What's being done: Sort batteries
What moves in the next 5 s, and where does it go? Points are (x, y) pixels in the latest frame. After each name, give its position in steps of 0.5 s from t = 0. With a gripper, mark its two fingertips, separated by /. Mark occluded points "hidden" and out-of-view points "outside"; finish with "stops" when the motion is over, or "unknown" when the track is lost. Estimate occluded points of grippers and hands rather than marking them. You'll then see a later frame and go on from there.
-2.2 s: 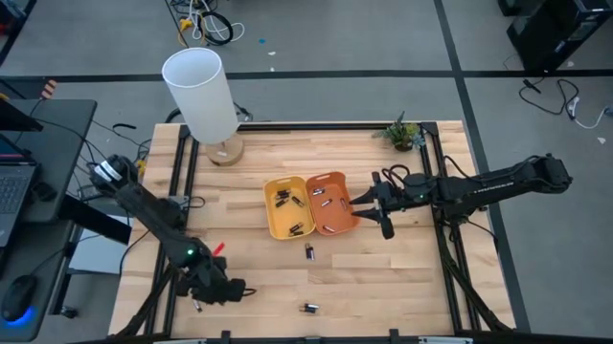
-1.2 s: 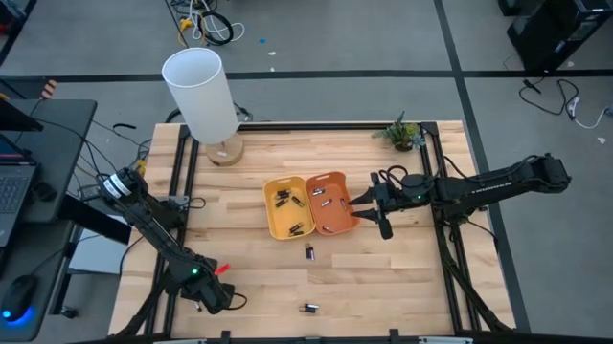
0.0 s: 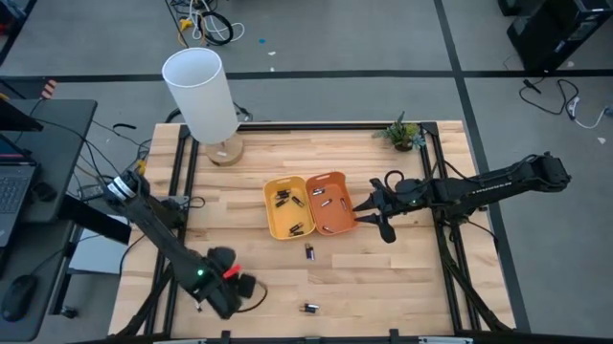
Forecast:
robot's left gripper: (231, 279)/(234, 280) (260, 223)/(263, 224) (293, 196)/(295, 197) (289, 194)/(295, 198) (270, 212)/(276, 217) (236, 295)/(243, 299) (193, 321)/(202, 323) (203, 311)/(211, 312) (191, 300)/(200, 300) (196, 312)/(205, 312) (188, 302)/(196, 302)
robot's right gripper: (354, 220)/(353, 212) (356, 218)/(355, 210) (356, 218)/(355, 210) (356, 215)/(355, 208) (356, 224)/(355, 217) (362, 247)/(359, 240) stops

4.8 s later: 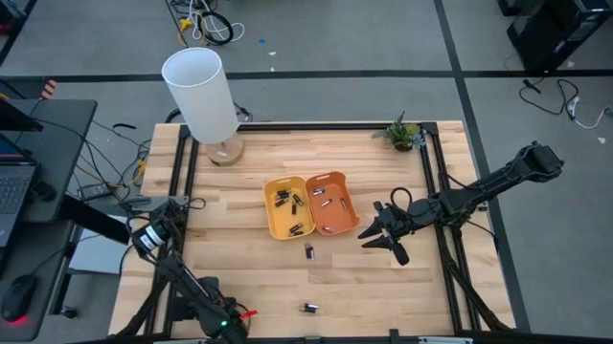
robot's left gripper: (190, 308)/(198, 308) (188, 299)/(196, 299) (187, 290)/(194, 290) (192, 291)/(195, 298) (181, 291)/(183, 306) (190, 272)/(185, 295) (181, 280)/(177, 303) (182, 280)/(174, 302) (180, 283)/(176, 302) (185, 287)/(183, 299) (203, 299)/(202, 303)

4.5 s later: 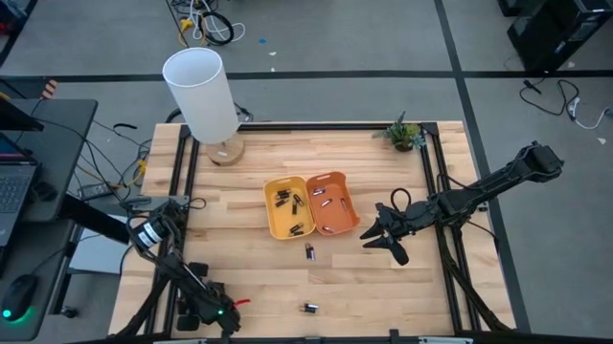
robot's left gripper: (185, 287)/(183, 299) (203, 299)/(202, 303) (230, 275)/(231, 278) (213, 289)/(216, 290) (194, 281)/(208, 282) (207, 277)/(221, 279) (214, 269)/(224, 270) (225, 240)/(234, 244) (228, 211)/(232, 219) (235, 203)/(235, 212) (243, 207)/(243, 209)

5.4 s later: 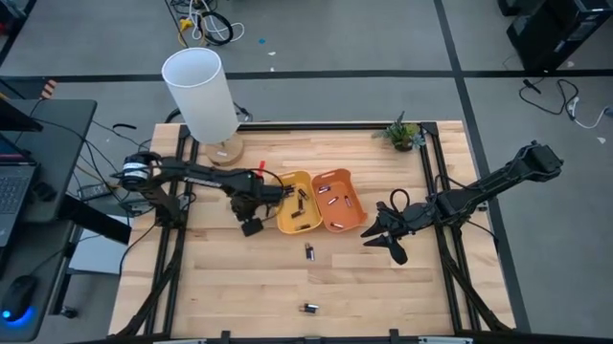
robot's left gripper: (243, 213)/(243, 214) (328, 178)/(328, 179) (344, 182)/(346, 185) (337, 189)/(338, 191) (341, 186)/(342, 189) (335, 183)/(337, 189) (313, 167)/(315, 172) (298, 152)/(301, 156) (296, 198)/(298, 203) (296, 228)/(297, 233) (295, 228)/(296, 233)
robot's right gripper: (364, 245)/(362, 238) (363, 244)/(361, 237) (365, 246)/(364, 239) (359, 215)/(360, 208) (368, 188)/(371, 184) (365, 196)/(368, 193) (348, 208)/(350, 204) (336, 204)/(337, 199) (325, 251)/(324, 244) (312, 263)/(312, 252) (303, 273)/(304, 251)

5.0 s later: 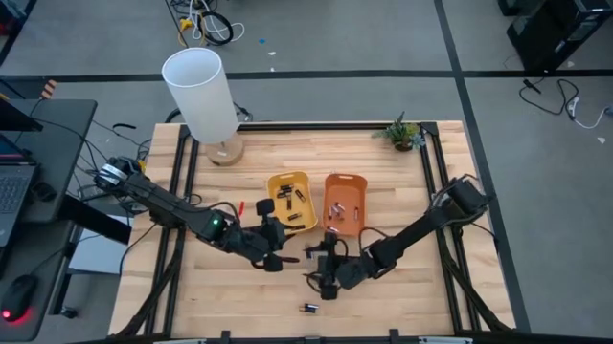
black battery: (312, 253) (312, 253) (312, 253) (312, 253) hidden hidden hidden hidden (296, 197) stops
silver battery: (307, 250) (307, 250) (307, 250) (307, 250) hidden (320, 245) hidden hidden hidden hidden (317, 226)
robot's left gripper: (295, 228)/(296, 233) (287, 218)/(288, 223) (275, 219)/(276, 224) (267, 217)/(268, 222) (269, 219)/(271, 224) (270, 220)/(272, 225) (270, 220)/(271, 224) (271, 221)/(272, 225) (274, 223)/(275, 228) (276, 225)/(277, 230) (283, 230)/(284, 235)
robot's right gripper: (303, 273)/(304, 251) (325, 277)/(327, 256) (312, 274)/(319, 257) (300, 255)/(308, 242) (305, 255)/(311, 246) (306, 272)/(307, 270) (298, 262)/(299, 260) (294, 215)/(295, 212) (293, 214)/(300, 203) (311, 266)/(315, 254) (334, 246)/(339, 239)

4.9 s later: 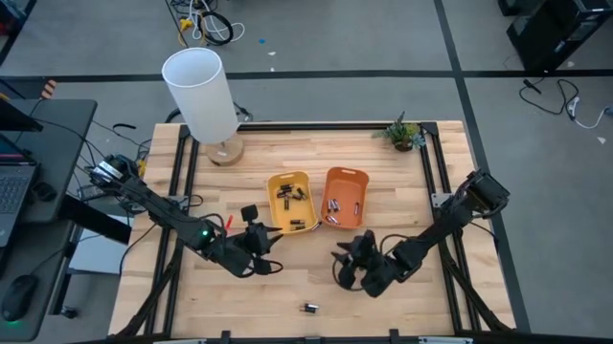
orange tray: (345, 198) (345, 193) (346, 184) (346, 184) (346, 184) (346, 184) (346, 180) stops
silver battery: (329, 205) (329, 202) (332, 193) (332, 194) (331, 194) (331, 194) (331, 191) stops
silver battery: (317, 226) (317, 226) (317, 226) (317, 226) (317, 226) (317, 226) (317, 226) (317, 226) (317, 226) (308, 245) (303, 257)
robot's left gripper: (283, 229)/(284, 234) (284, 230)/(285, 235) (282, 229)/(283, 233) (281, 229)/(282, 234) (279, 224)/(281, 228) (279, 221)/(281, 225) (280, 223)/(281, 227) (280, 222)/(282, 226) (281, 222)/(282, 226) (281, 222)/(283, 226) (274, 254)/(274, 259)
robot's right gripper: (332, 253)/(337, 245) (335, 230)/(340, 225) (331, 227)/(337, 220) (333, 260)/(339, 247) (336, 260)/(341, 248) (317, 242)/(325, 228) (312, 234)/(324, 215) (311, 233)/(321, 215) (313, 232)/(319, 222) (312, 248)/(314, 241) (307, 275)/(308, 266)

